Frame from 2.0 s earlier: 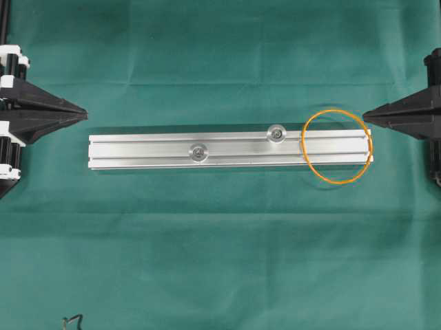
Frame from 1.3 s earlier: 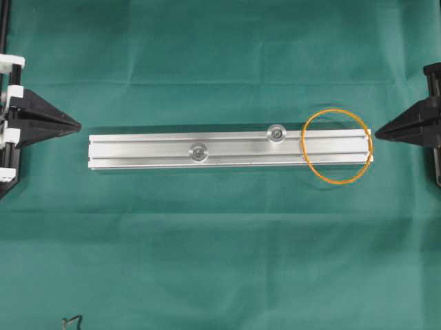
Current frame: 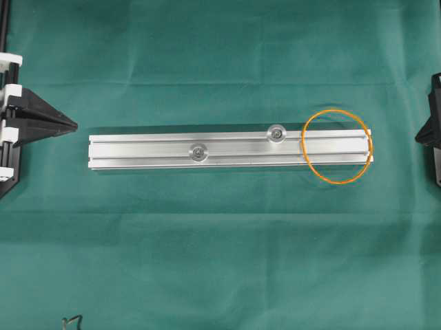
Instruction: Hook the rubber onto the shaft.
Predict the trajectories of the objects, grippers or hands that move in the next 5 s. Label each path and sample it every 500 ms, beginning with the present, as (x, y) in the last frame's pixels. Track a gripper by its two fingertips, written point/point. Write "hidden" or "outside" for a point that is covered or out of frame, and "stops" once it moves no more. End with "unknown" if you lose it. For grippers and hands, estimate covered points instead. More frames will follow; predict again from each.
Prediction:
robot's right gripper: (420, 143)/(420, 141) (424, 143)/(424, 142) (423, 164)/(423, 120) (423, 168)/(422, 119) (409, 167)/(408, 117) (368, 168)/(368, 117) (363, 168)/(363, 118) (363, 168)/(363, 118) (361, 176)/(360, 126) (350, 195)/(346, 148) (345, 210)/(340, 165)

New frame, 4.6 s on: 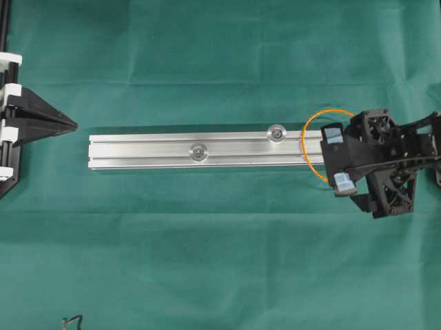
robot's right gripper: (349, 202)/(344, 155) (344, 211)/(339, 166) (338, 211)/(334, 168) (339, 211)/(335, 168) (338, 198)/(337, 181) (338, 191)/(338, 188) (345, 189)/(345, 186) (357, 183)/(356, 179) (361, 175)/(360, 171) stops

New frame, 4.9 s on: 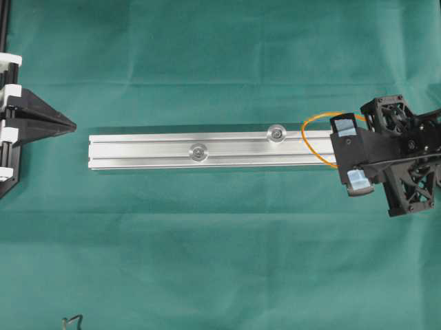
orange rubber band: (340, 142) (333, 138) (303, 138) (286, 138) (283, 138) (283, 138) (283, 139) (283, 139) (282, 141) (282, 143) (281, 147)
robot's right gripper: (360, 171)/(360, 168) (354, 167)/(354, 164) (321, 166)/(321, 162) (299, 166)/(299, 162) (299, 165)/(298, 162) (297, 167)/(297, 163) (296, 168)/(296, 164) (296, 168)/(296, 164) (296, 168)/(296, 164) (296, 169)/(296, 165) (295, 173)/(295, 170)

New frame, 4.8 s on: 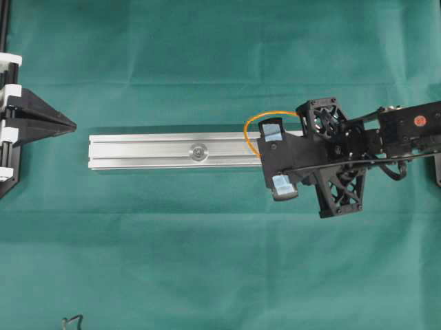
orange rubber band: (282, 144) (280, 152) (280, 159) (283, 164) (285, 171) (283, 172) (270, 171) (259, 166) (252, 161) (253, 159) (250, 156)
robot's right gripper: (295, 171)/(294, 167) (296, 178)/(295, 175) (293, 191)/(293, 187) (295, 199)/(294, 195) (295, 216)/(294, 212) (292, 221)/(292, 217) (266, 225)/(267, 222) (232, 214)/(233, 211) (220, 202)/(222, 200) (221, 198)/(224, 196) (220, 195)/(223, 194)

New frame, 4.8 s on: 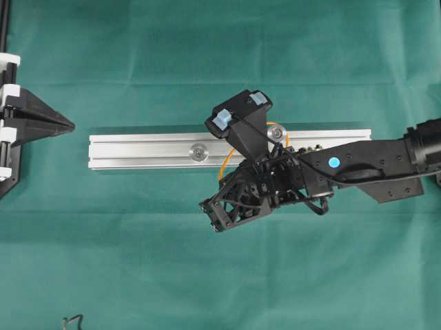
orange rubber band: (253, 158) (247, 153) (241, 148) (239, 146) stops
robot's right gripper: (221, 197)/(224, 196) (210, 185)/(213, 184) (197, 169)/(200, 168) (192, 165)/(194, 163) (185, 162)/(188, 161) (181, 161)/(184, 160) (179, 162)/(182, 161) (180, 163)/(183, 162) (179, 164)/(181, 163) (179, 163)/(181, 162) (180, 171)/(183, 169)

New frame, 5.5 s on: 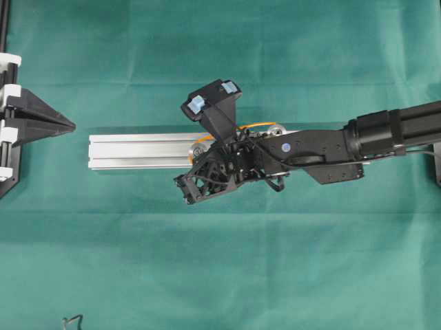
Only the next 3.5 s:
robot's right gripper: (193, 176)/(196, 175) (206, 175)/(208, 174) (223, 172)/(226, 171) (228, 168)/(230, 167) (216, 174)/(249, 157) (217, 171)/(250, 150) (231, 151)/(264, 128) (239, 140)/(273, 116)

